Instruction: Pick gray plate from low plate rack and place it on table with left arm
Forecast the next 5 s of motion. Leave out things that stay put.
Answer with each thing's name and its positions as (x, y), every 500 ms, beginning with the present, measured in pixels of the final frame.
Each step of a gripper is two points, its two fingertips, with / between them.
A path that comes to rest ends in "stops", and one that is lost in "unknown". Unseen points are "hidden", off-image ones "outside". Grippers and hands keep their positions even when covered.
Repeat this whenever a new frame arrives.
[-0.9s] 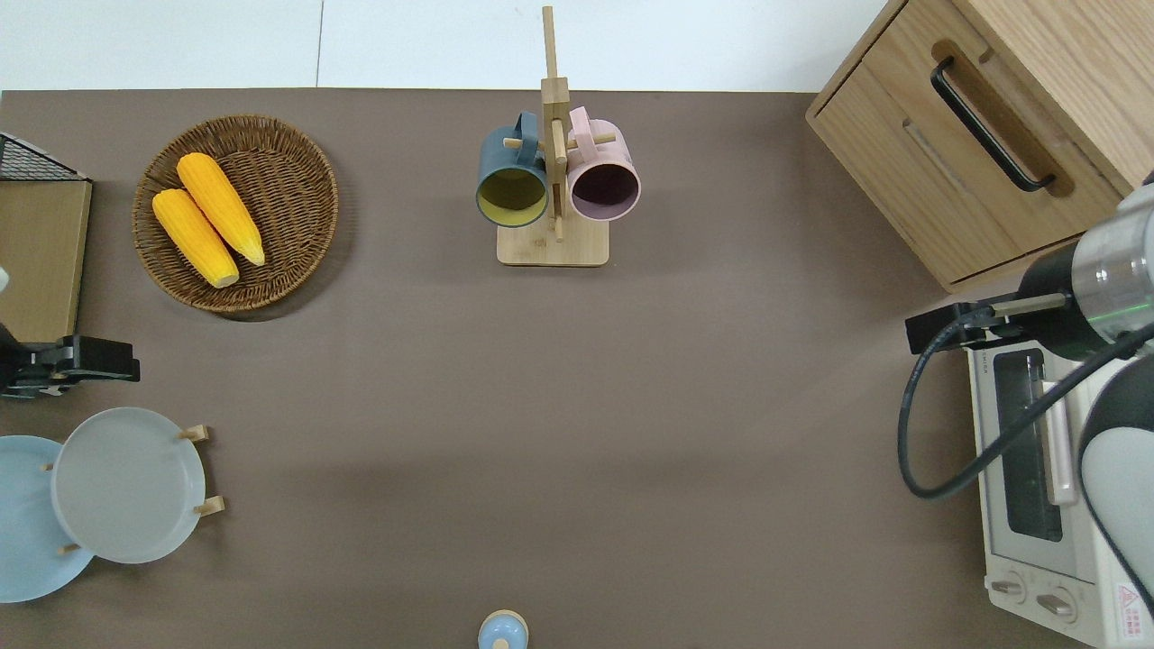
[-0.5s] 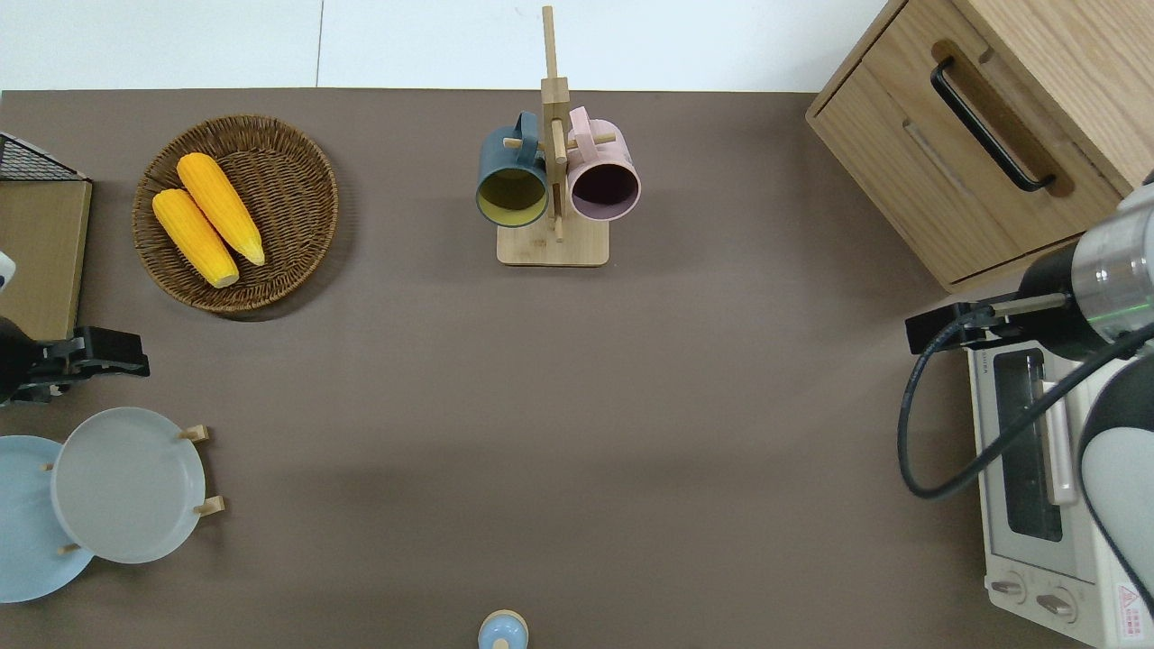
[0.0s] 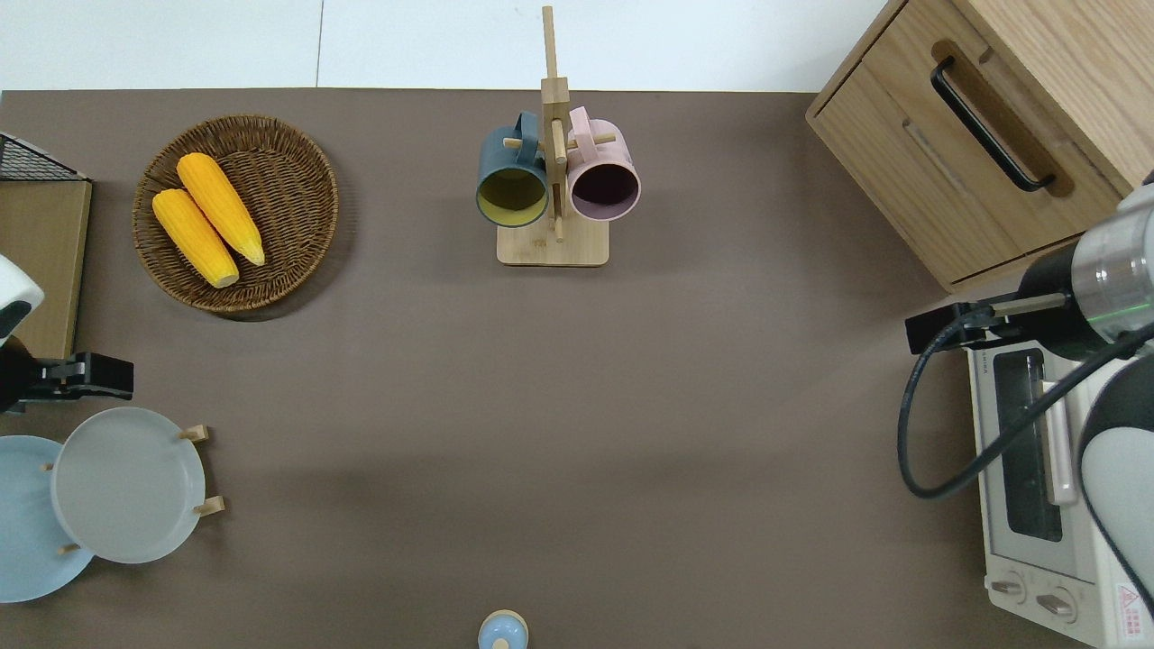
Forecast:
gray plate: (128, 485) (128, 485) (128, 485) (124, 485) (115, 485) (114, 485) (113, 488) (117, 491) (203, 460) (291, 398) (328, 414)
robot's left gripper: (127, 390)/(28, 403) (115, 450)/(14, 457) (100, 488)/outside (57, 495)/(7, 497) (42, 491)/(36, 492) (43, 490)/(37, 490) (39, 491)/(33, 491) (36, 490)/(30, 490) (136, 475)/(131, 476) (225, 405)/(221, 407) (265, 424)/(262, 426)

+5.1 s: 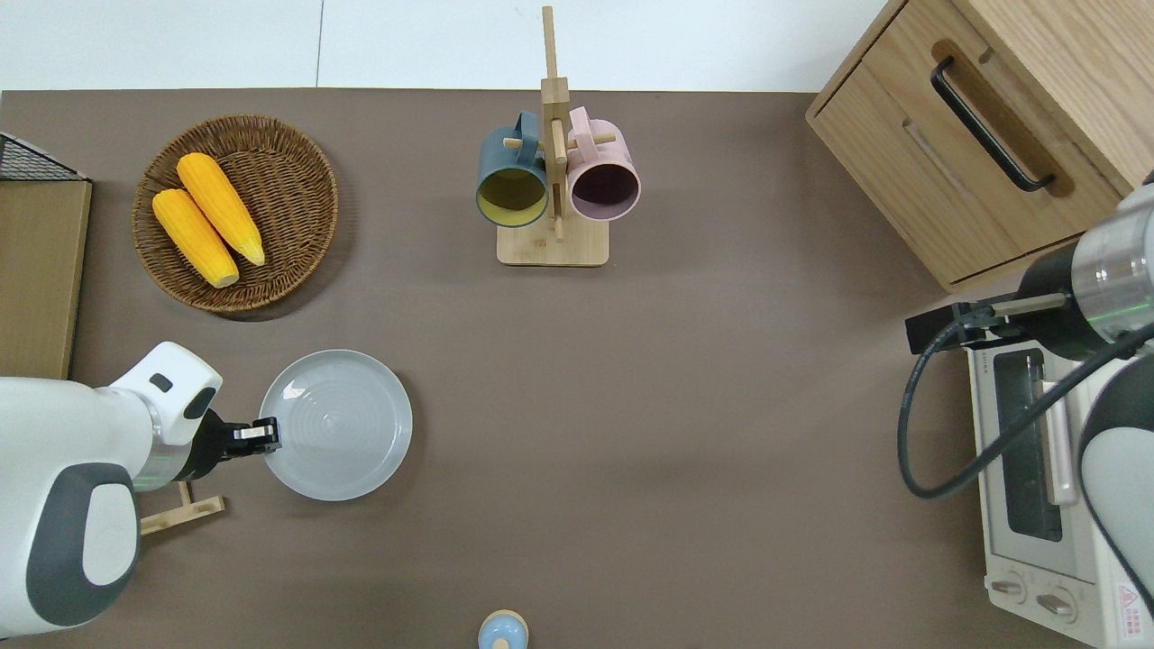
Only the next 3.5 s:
gray plate: (335, 424) (342, 454) (347, 463) stops
robot's left gripper: (274, 445)/(270, 446) (282, 477)/(278, 478) (296, 481)/(269, 487) (307, 473)/(242, 487) (268, 413)/(195, 432) (232, 390)/(154, 411) (150, 411)/(53, 425) (114, 449)/(7, 458)

